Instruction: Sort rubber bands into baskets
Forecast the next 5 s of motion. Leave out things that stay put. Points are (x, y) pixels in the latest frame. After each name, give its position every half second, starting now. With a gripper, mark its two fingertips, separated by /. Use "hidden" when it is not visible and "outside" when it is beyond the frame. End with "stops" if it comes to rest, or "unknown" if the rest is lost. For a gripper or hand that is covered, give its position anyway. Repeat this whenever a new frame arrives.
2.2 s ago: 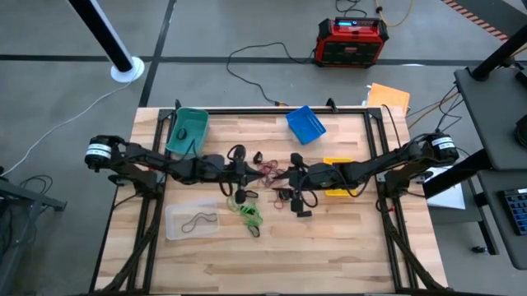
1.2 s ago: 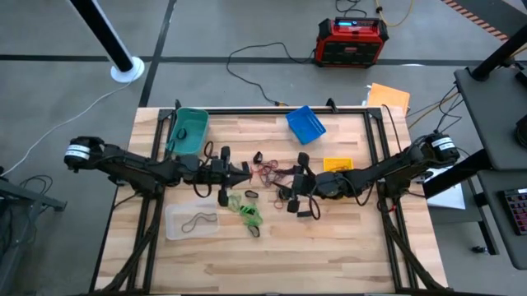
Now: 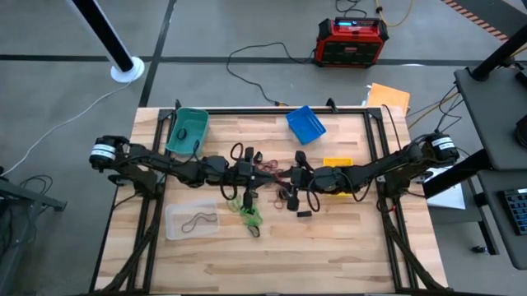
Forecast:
thin dark brown rubber band: (275, 174) (281, 175) (302, 178) (305, 178) (304, 178) (303, 178) (302, 178) hidden hidden hidden hidden
robot's left gripper: (276, 178)/(276, 178) (268, 170)/(269, 177) (260, 162)/(261, 169) (259, 163)/(261, 170) (258, 164)/(259, 171) (266, 177)/(267, 184) (268, 175)/(268, 181) (269, 178)/(268, 184) (265, 178)/(264, 184) (267, 172)/(266, 179) (267, 174)/(267, 178)
robot's right gripper: (271, 179)/(271, 177) (287, 180)/(287, 180) (331, 168)/(332, 168) (336, 171)/(338, 170) (323, 170)/(330, 164) (295, 172)/(300, 164) (294, 175)/(298, 167) stops

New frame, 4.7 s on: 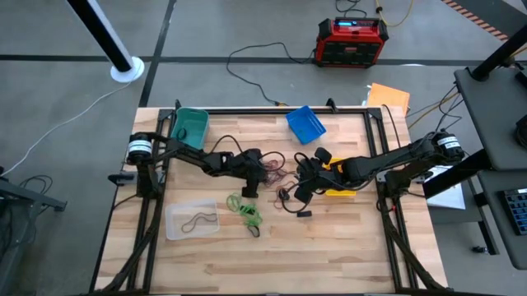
grey-brown rubber band: (268, 173) (269, 173) (268, 172) (268, 173) (266, 172) (262, 176) (260, 178) (258, 175) stops
robot's left gripper: (266, 174)/(265, 180) (267, 176)/(267, 176) (271, 173)/(271, 173) (270, 176)/(270, 176) (262, 172)/(262, 172) (257, 173)/(257, 173) (258, 175)/(258, 175) (255, 160)/(255, 160) (249, 160)/(249, 160) (247, 166)/(247, 173) (241, 168)/(241, 174)
robot's right gripper: (296, 176)/(300, 168) (300, 177)/(305, 168) (296, 174)/(300, 165) (298, 175)/(302, 167) (298, 174)/(302, 166) (298, 175)/(303, 166) (289, 161)/(293, 152) (285, 140)/(290, 132) (283, 153)/(285, 145) (282, 163)/(285, 155) (281, 170)/(283, 161)

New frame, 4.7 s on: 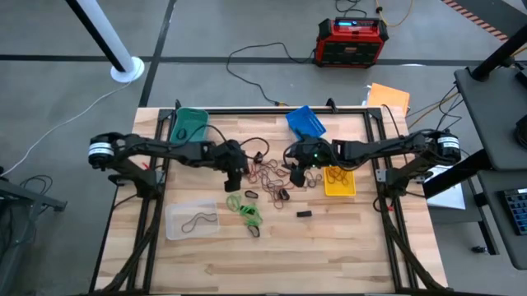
grey-brown rubber band: (257, 173) (257, 173) (257, 173) (257, 169) (256, 160) (257, 152) (259, 151) (259, 152) (262, 151) (262, 151) (259, 144)
red rubber band: (259, 169) (259, 169) (259, 169) (258, 167) (255, 160) (255, 154) (256, 153) (256, 154) (258, 154) (259, 155) (263, 160)
robot's left gripper: (245, 167)/(246, 174) (238, 163)/(239, 170) (241, 168)/(241, 173) (244, 165)/(244, 165) (254, 138)/(254, 138) (246, 127)/(246, 127) (258, 136)/(258, 136) (260, 137)/(260, 137) (263, 136)/(263, 136) (264, 135)/(264, 135) (257, 125)/(257, 125)
robot's right gripper: (282, 166)/(284, 158) (281, 170)/(283, 162) (281, 171)/(283, 162) (282, 171)/(284, 163) (282, 171)/(284, 163) (282, 172)/(284, 163) (282, 171)/(284, 162) (277, 168)/(279, 160) (265, 169)/(267, 160) (259, 159)/(262, 151) (264, 159)/(264, 159)

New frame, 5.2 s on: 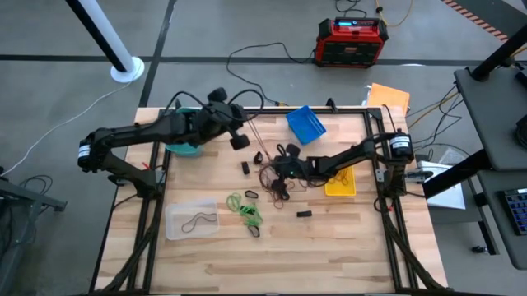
grey-brown rubber band: (259, 141) (254, 142) (249, 141) (251, 141) (233, 168) (215, 195) (200, 218) (198, 223) stops
red rubber band: (264, 163) (262, 163) (263, 165) (259, 155) stops
robot's left gripper: (245, 109)/(245, 109) (239, 109)/(239, 109) (237, 113)/(237, 113) (243, 126)/(243, 126) (223, 174)/(223, 174) (198, 206)/(198, 206) (185, 210)/(185, 210) (195, 218)/(195, 218) (199, 188)/(200, 192) (218, 168)/(219, 172) (233, 180)/(233, 184)
robot's right gripper: (271, 167)/(271, 167) (266, 170)/(266, 169) (267, 169)/(272, 159) (264, 170)/(269, 157) (266, 170)/(271, 157) (266, 169)/(271, 156) (259, 147)/(265, 133) (260, 140)/(266, 127) (261, 152)/(266, 139) (258, 179)/(259, 166) (257, 196)/(258, 184)

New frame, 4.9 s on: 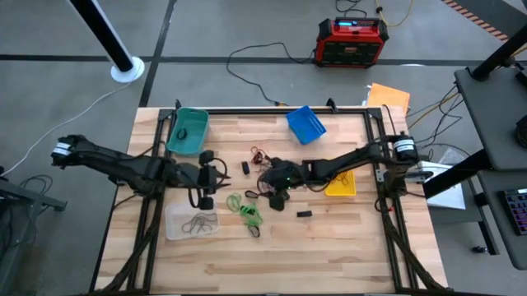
thick black rubber band: (251, 194) (251, 194) (249, 192) (245, 179) (244, 178) (245, 177) hidden hidden hidden (189, 129) hidden
robot's left gripper: (231, 180)/(231, 184) (236, 179)/(236, 184) (239, 175)/(240, 179) (239, 175)/(241, 184) (244, 173)/(246, 182) (245, 176)/(245, 176) (235, 158)/(235, 158) (194, 126)/(194, 126) (186, 124)/(190, 126) (189, 124)/(197, 129) (232, 151)/(234, 160)
robot's right gripper: (258, 195)/(259, 183) (251, 199)/(252, 188) (252, 193)/(252, 192) (248, 179)/(248, 179) (246, 177)/(246, 177) (246, 178)/(246, 176) (251, 167)/(254, 157) (255, 166)/(259, 155) (255, 166)/(260, 156) (258, 167)/(263, 157) (267, 165)/(273, 156)

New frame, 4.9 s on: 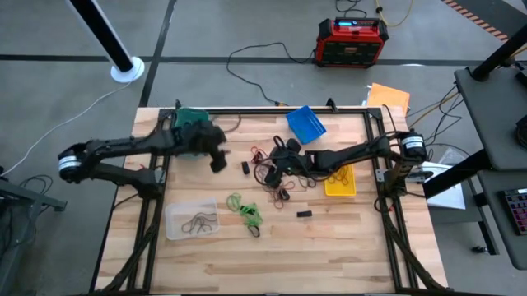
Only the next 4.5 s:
robot's left gripper: (228, 144)/(231, 153) (237, 152)/(238, 162) (240, 149)/(241, 159) (242, 149)/(244, 159) (249, 145)/(250, 155) stops
robot's right gripper: (265, 165)/(271, 156) (278, 174)/(280, 164) (270, 165)/(273, 155) (270, 168)/(273, 158) (267, 170)/(271, 161) (269, 171)/(271, 165) (268, 166)/(268, 166) stops

